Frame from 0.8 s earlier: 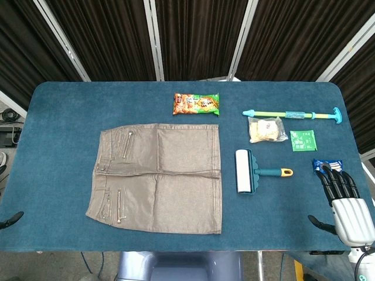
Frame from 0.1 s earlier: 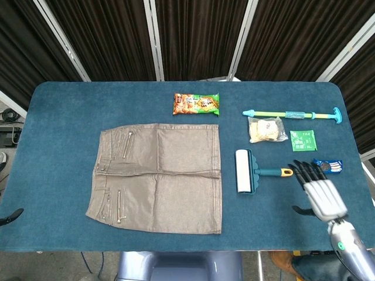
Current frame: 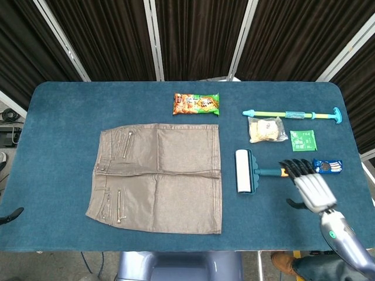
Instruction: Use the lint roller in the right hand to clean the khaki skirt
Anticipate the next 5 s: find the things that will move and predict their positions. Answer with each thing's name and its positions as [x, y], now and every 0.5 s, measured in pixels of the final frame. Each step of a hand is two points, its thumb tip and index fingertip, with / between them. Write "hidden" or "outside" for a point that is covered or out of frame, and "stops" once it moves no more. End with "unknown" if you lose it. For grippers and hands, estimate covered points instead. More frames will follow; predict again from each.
teal lint roller: [256, 172] [256, 172] [256, 172] [256, 171] [253, 167] [235, 168] [200, 181] [175, 197] [182, 192] [214, 170] [202, 186]
left robot hand: [23, 208]/[4, 162] [24, 206]/[7, 161] [25, 205]/[9, 159] [26, 205]/[10, 160] [26, 205]/[9, 160] [25, 205]/[7, 160] [23, 203]/[2, 160] [23, 201]/[0, 160] [24, 201]/[2, 159] [26, 203]/[11, 157] [26, 203]/[11, 157]
right robot hand: [287, 200]/[280, 163] [271, 184]/[260, 156] [268, 181]/[257, 158] [270, 177]/[260, 162] [268, 172]/[259, 160] [251, 171]/[242, 161] [214, 178]/[205, 171] [186, 192]/[176, 186] [191, 188]/[182, 183] [223, 169]/[215, 162] [210, 184]/[202, 177]

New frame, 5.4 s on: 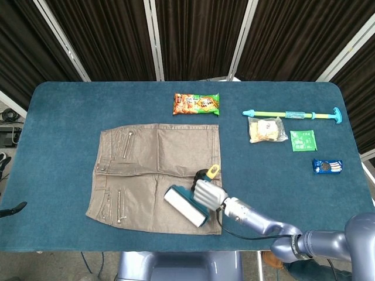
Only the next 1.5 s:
teal lint roller: [193, 197] [195, 196] [222, 172] [247, 164]
right robot hand: [200, 195]/[192, 189] [203, 194]/[194, 187] [230, 170]/[222, 164] [256, 163]/[250, 156]

